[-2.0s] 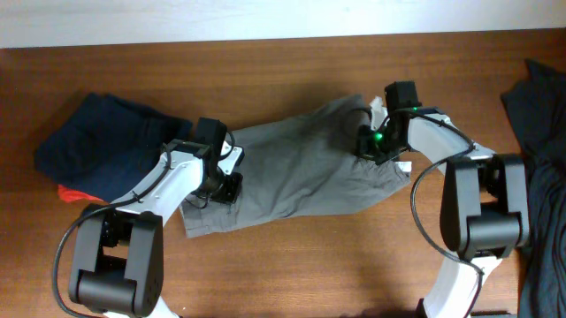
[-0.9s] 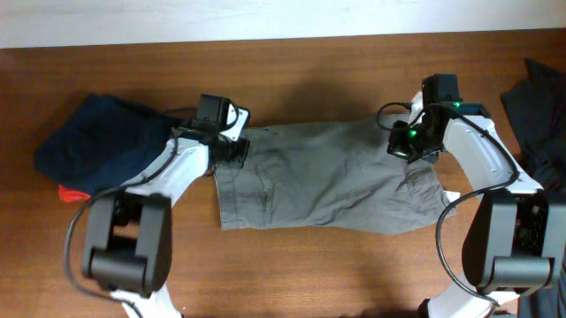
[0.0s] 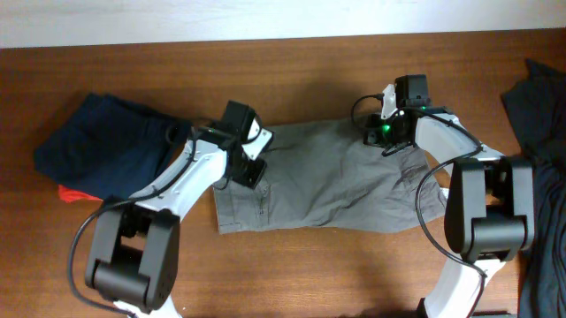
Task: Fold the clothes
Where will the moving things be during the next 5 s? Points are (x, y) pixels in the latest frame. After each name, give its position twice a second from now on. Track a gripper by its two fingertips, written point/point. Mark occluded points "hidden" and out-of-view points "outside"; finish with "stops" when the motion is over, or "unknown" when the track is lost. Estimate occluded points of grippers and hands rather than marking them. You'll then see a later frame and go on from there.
robot's left gripper: (251, 177)/(252, 177) (249, 188)/(249, 188) (249, 188)/(249, 188) (249, 188)/(249, 188) (248, 189)/(248, 189) (239, 191)/(242, 192) (194, 165)/(200, 165) (170, 193)/(193, 184) (201, 206)/(217, 191) (214, 203)/(228, 187) (226, 188)/(227, 188)
robot's right gripper: (368, 134)/(368, 134) (423, 134)/(423, 134) (414, 142)/(414, 142) (367, 208)/(367, 208) (394, 225)/(394, 225) (399, 219)/(400, 219) (386, 197)/(401, 200) (376, 179)/(398, 183) (388, 164)/(414, 169) stops

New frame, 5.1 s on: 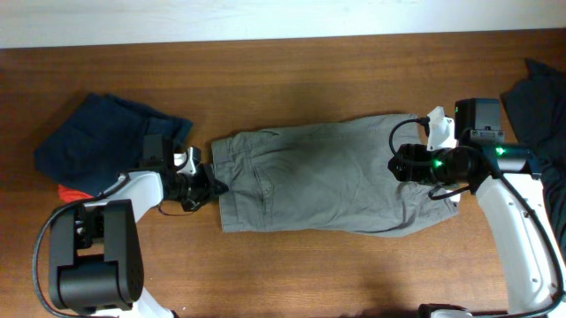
grey shorts: (328, 177) (268, 166) (239, 165) (255, 180) (259, 183) (260, 182) (263, 182) (264, 181) (265, 181) (268, 180) (207, 161)
robot's left gripper: (227, 189)/(227, 189) (190, 155)/(190, 155) (210, 116)/(210, 116) (276, 160)/(277, 161) (261, 142)/(278, 148) (220, 138)/(220, 138) (228, 162)/(228, 162) (212, 158)/(229, 156) (211, 165)/(241, 158) (243, 166)/(243, 166) (183, 104)/(184, 103)
robot's right gripper: (389, 165)/(414, 169) (394, 162)/(420, 166) (395, 164)/(422, 168) (395, 169)/(421, 173) (396, 171)/(414, 174) (302, 184)/(308, 182) (293, 234)/(295, 234) (321, 216)/(326, 216) (327, 200)/(346, 200) stops

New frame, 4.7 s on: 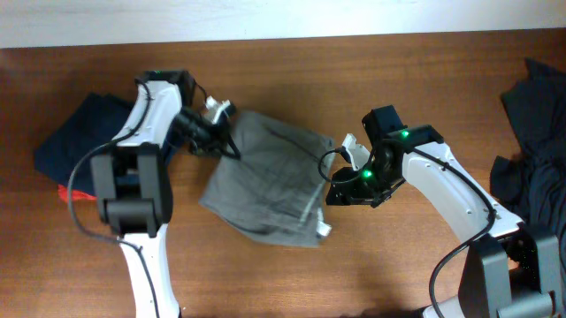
grey shorts: (270, 179) (165, 148) (124, 138) (125, 142) (126, 146) (122, 146) stops
robot's left gripper: (239, 154)/(239, 154) (118, 110)/(119, 110) (52, 153)/(70, 138) (44, 116)/(44, 116) (99, 160)/(99, 160) (92, 172)/(92, 172) (108, 101)/(157, 114) (81, 162)/(148, 168) (83, 168)/(150, 174) stops
robot's right gripper: (328, 202)/(347, 202) (328, 202)/(346, 201) (329, 204)/(347, 204) (329, 204)/(347, 204) (329, 204)/(347, 204) (330, 204)/(346, 204) (344, 147)/(362, 143) (388, 170)/(441, 147) (390, 182)/(443, 161) (434, 174)/(493, 173) (404, 217)/(451, 217)

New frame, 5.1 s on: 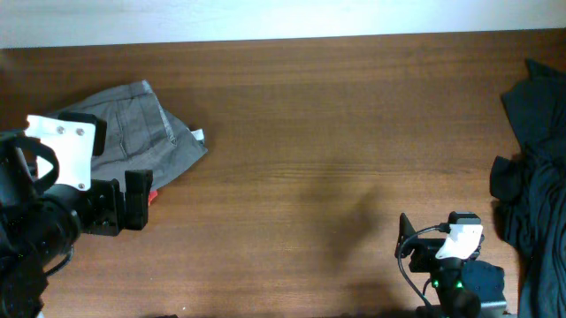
robot's left gripper: (84, 169)/(150, 175) (83, 169)/(150, 175) (83, 169)/(150, 175) (83, 169)/(150, 175) (68, 129)/(139, 136) (134, 153)/(189, 168) (155, 199)/(205, 213) (162, 197)/(209, 209) stops
robot's right gripper: (403, 215)/(449, 216) (398, 217)/(443, 218) (392, 223)/(435, 224) stops

